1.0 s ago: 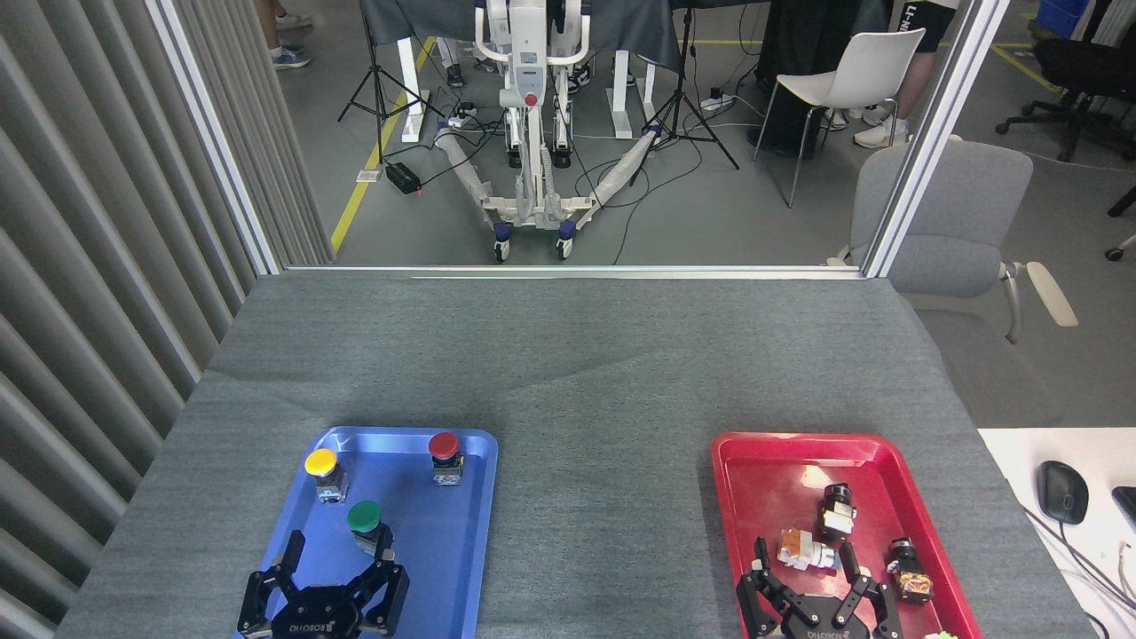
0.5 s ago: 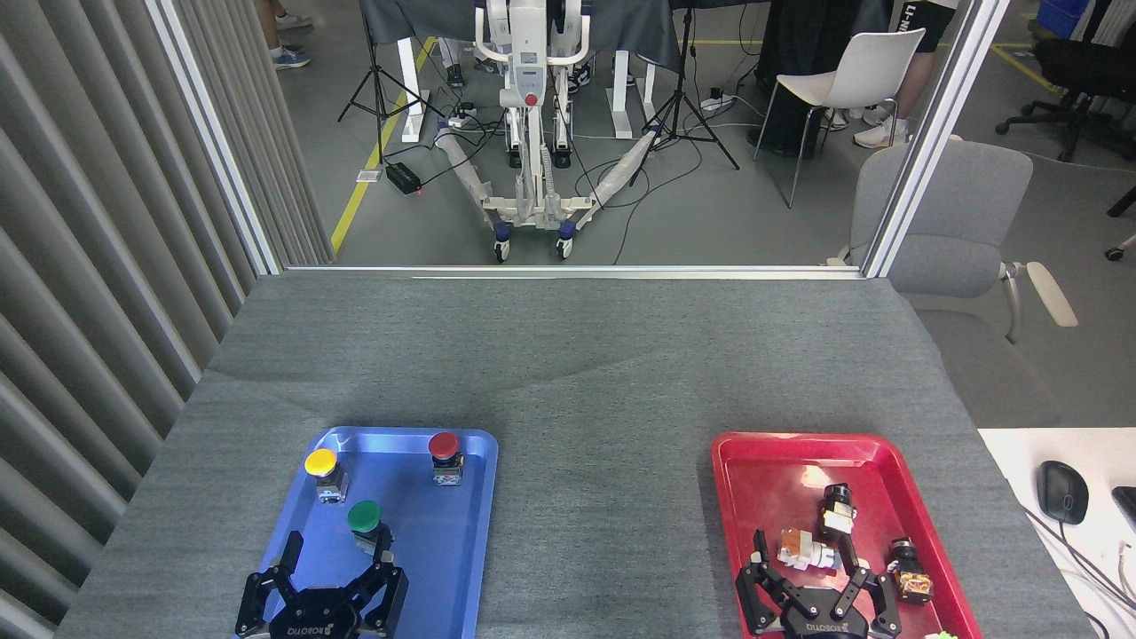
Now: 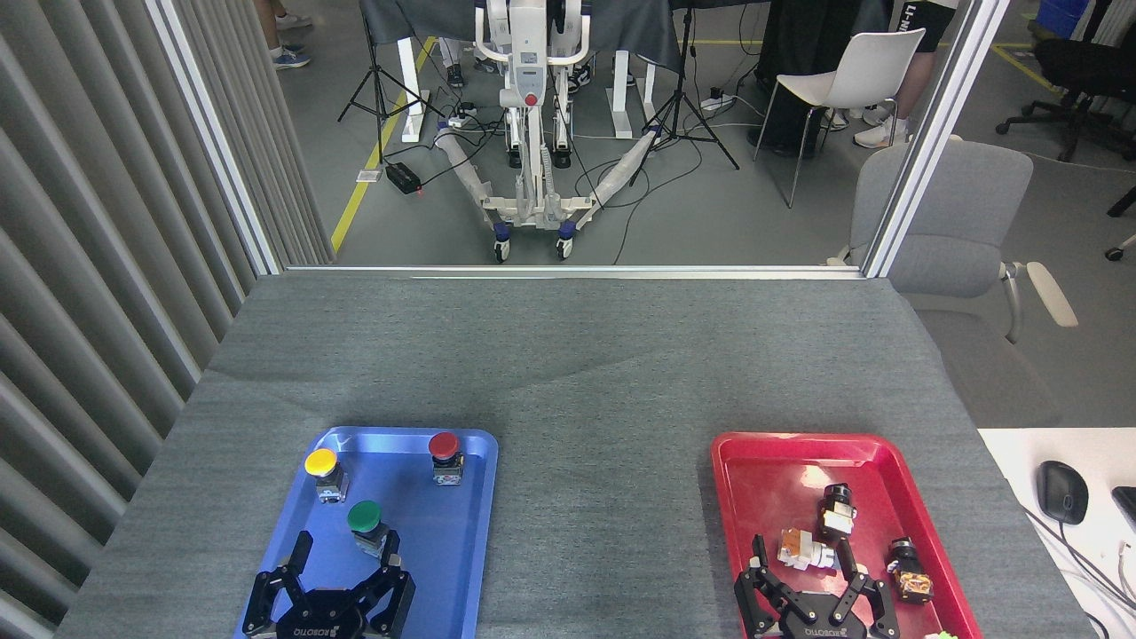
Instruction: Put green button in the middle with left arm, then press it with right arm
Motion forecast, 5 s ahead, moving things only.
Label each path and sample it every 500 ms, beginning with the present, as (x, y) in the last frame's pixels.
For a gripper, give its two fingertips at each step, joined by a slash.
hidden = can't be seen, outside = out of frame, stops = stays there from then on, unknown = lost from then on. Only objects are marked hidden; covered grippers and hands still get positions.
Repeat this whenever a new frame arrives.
green push button: (369, 527) (369, 527) (369, 527) (369, 527) (369, 527) (369, 527) (369, 527) (369, 527) (366, 522) (554, 496) (599, 528)
robot's left gripper: (306, 528)/(386, 525) (312, 527)/(392, 526) (313, 526)/(392, 525) (314, 542)/(391, 542) (309, 530)/(388, 530) (360, 532)/(425, 550) (303, 524)/(368, 538) (339, 514)/(393, 529) (379, 511)/(379, 511) (571, 480)/(571, 480) (617, 516)/(623, 521)
robot's right gripper: (837, 540)/(759, 536) (837, 540)/(759, 537) (845, 535)/(766, 532) (847, 528)/(769, 529) (853, 527)/(774, 527) stops

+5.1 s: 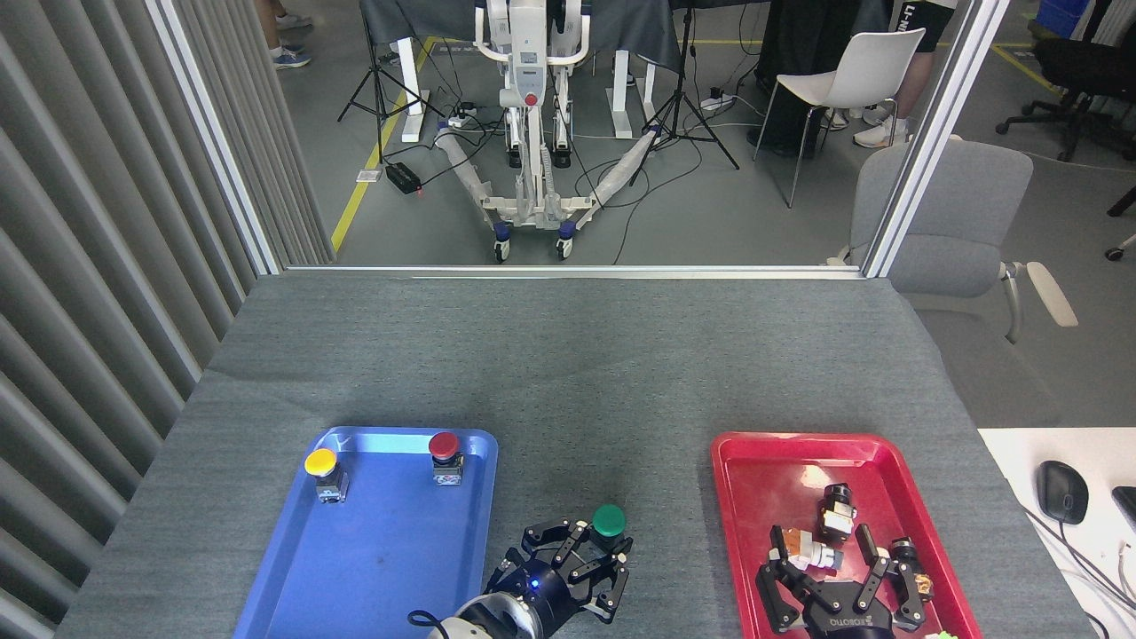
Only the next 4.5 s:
robot's left gripper: (601, 510)/(635, 536) (594, 509)/(649, 552) (376, 512)/(456, 519) (328, 539)/(412, 535) (309, 549)/(393, 540) (306, 551)/(389, 540) (304, 551)/(387, 541) (302, 552)/(386, 541) (301, 555)/(385, 544) (311, 553)/(394, 545)
robot's right gripper: (856, 525)/(777, 528) (853, 529)/(774, 531) (764, 511)/(752, 512) (669, 504)/(669, 504) (624, 521)/(624, 521) (618, 526)/(618, 526) (617, 527)/(617, 527) (629, 495)/(629, 495) (759, 477)/(685, 489) (859, 503)/(780, 511)

